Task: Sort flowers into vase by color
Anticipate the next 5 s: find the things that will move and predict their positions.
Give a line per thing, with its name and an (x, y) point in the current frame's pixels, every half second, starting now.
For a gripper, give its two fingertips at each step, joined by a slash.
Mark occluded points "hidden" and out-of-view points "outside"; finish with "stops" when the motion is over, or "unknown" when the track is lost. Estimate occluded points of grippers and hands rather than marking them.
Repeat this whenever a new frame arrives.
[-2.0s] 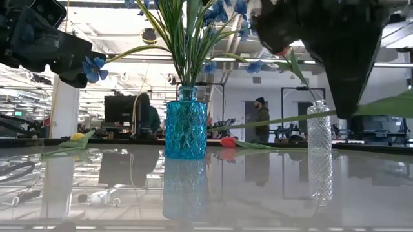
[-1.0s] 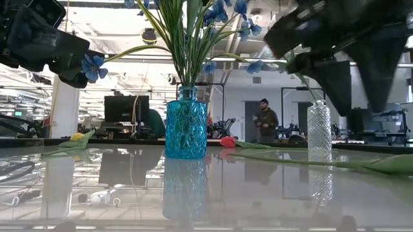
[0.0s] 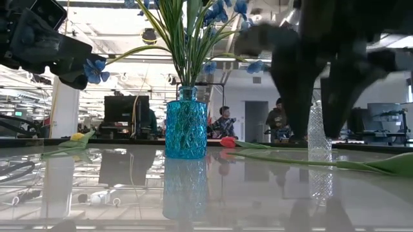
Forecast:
yellow tulip: (378, 166) (378, 166) (378, 170) (378, 97) (378, 24) (333, 17) (326, 14) (325, 19) (324, 26) (321, 38) (316, 48)
robot's left gripper: (103, 60)/(92, 51) (105, 65)/(95, 57) (107, 69)/(99, 62) (108, 70)/(100, 63) (107, 69)/(98, 62) (107, 69)/(98, 62) (107, 69)/(98, 62) (108, 67)/(99, 60) stops
robot's right gripper: (333, 139)/(302, 138) (344, 182)/(320, 188) (354, 198)/(350, 198) (406, 135)/(406, 135) outside (314, 6)/(314, 6) (325, 24)/(325, 24) (323, 34)/(323, 35) (320, 41)/(320, 41) (317, 51)/(319, 52) (313, 64)/(315, 64)

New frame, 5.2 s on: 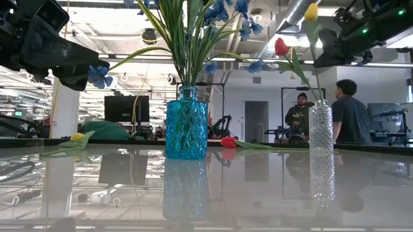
yellow tulip: (314, 52) (311, 61) (305, 73) stops
robot's left gripper: (108, 65)/(98, 57) (107, 65)/(98, 57) (107, 65)/(98, 58) (106, 65)/(96, 57) (106, 66)/(96, 58) (106, 66)/(96, 58) (105, 70)/(95, 64) (106, 72)/(97, 66) (106, 73)/(97, 67) (105, 77)/(96, 72) (105, 77)/(96, 72)
robot's right gripper: (313, 66)/(315, 66) (308, 66)/(316, 69) (320, 61)/(328, 67) (320, 62)/(324, 71) (322, 48)/(326, 57) (322, 61)/(328, 65) (304, 99)/(310, 102) (290, 129)/(296, 132) (274, 140)/(280, 142) (270, 144)/(274, 145) (274, 147)/(276, 147)

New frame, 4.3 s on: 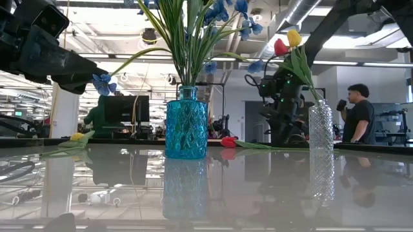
yellow tulip: (304, 73) (305, 73) (305, 72) (307, 72) (308, 71) (308, 70) (306, 71) (311, 69) (317, 68) (303, 73) (303, 73)
red tulip: (252, 145) (252, 145) (252, 145) (252, 145) (254, 145) (241, 119) (266, 40) (299, 28) (319, 21) (321, 24) (316, 40)
robot's right gripper: (271, 146)/(276, 148) (274, 147)/(276, 147) (275, 147)/(277, 147) (273, 150)/(274, 150) (275, 153)/(275, 153) (255, 124)/(255, 124) (267, 53)/(267, 54) (302, 28)/(302, 29) (316, 35)/(316, 35) (317, 35)/(317, 35) (314, 41)/(314, 41)

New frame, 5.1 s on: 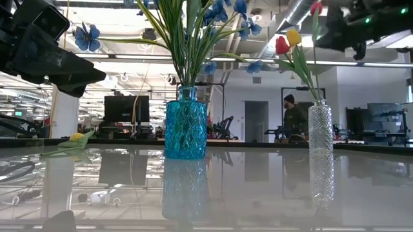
red tulip: (316, 43) (318, 58) (320, 70) (323, 75) (325, 79) stops
yellow tulip: (72, 144) (72, 144) (72, 144) (72, 144) (72, 144) (72, 144) (72, 144) (73, 144) (89, 144) (111, 142) hidden
robot's left gripper: (104, 74)/(93, 67) (104, 74)/(93, 68) (104, 74)/(93, 68) (104, 75)/(94, 67) (120, 78)/(117, 70) (99, 78)/(105, 76) (65, 132)/(76, 132) (78, 149)/(89, 149) (87, 153)/(89, 153) (132, 108)/(132, 108) (163, 4)/(163, 4)
robot's right gripper: (313, 46)/(313, 46) (310, 56)/(312, 58) (318, 69)/(325, 73) (341, 53)/(344, 65) (337, 34)/(333, 51) (326, 47)/(321, 63) (320, 48)/(312, 64) (320, 55)/(312, 70) (313, 47)/(305, 64) (307, 17)/(296, 39) outside/(276, 4)

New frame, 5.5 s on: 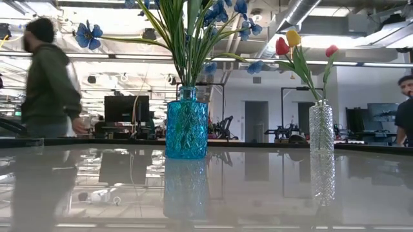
yellow tulip: hidden hidden hidden hidden hidden hidden hidden (319, 19) (320, 26) (319, 38) (319, 47)
robot's left gripper: outside outside outside outside outside outside outside (148, 60)/(147, 54) (143, 59)/(140, 53) stops
robot's right gripper: outside outside outside outside outside outside outside (315, 15)/(315, 15) (315, 37)/(315, 37) (315, 50)/(315, 50) (311, 56)/(314, 57)

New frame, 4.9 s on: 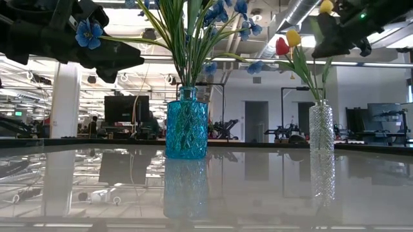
yellow tulip: (318, 46) (323, 50) (332, 61) (342, 75) (341, 77) (339, 75) (336, 78) (335, 80) (337, 82) stops
robot's left gripper: (143, 60)/(140, 54) (142, 62)/(139, 56) (142, 62)/(139, 56) (142, 62)/(139, 56) (142, 62)/(138, 56) (141, 62)/(138, 56) (139, 68)/(136, 63) (140, 66)/(136, 62) (140, 65)/(136, 61) (138, 69)/(136, 65) (122, 60)/(119, 55)
robot's right gripper: (312, 56)/(313, 57) (313, 58)/(318, 60) (323, 62)/(328, 66) (330, 79)/(336, 82) (345, 83)/(350, 89) (350, 56)/(351, 67) (322, 22)/(316, 34) (311, 63)/(307, 69) (314, 103)/(312, 106) (309, 118)/(309, 118) (307, 121)/(307, 121)

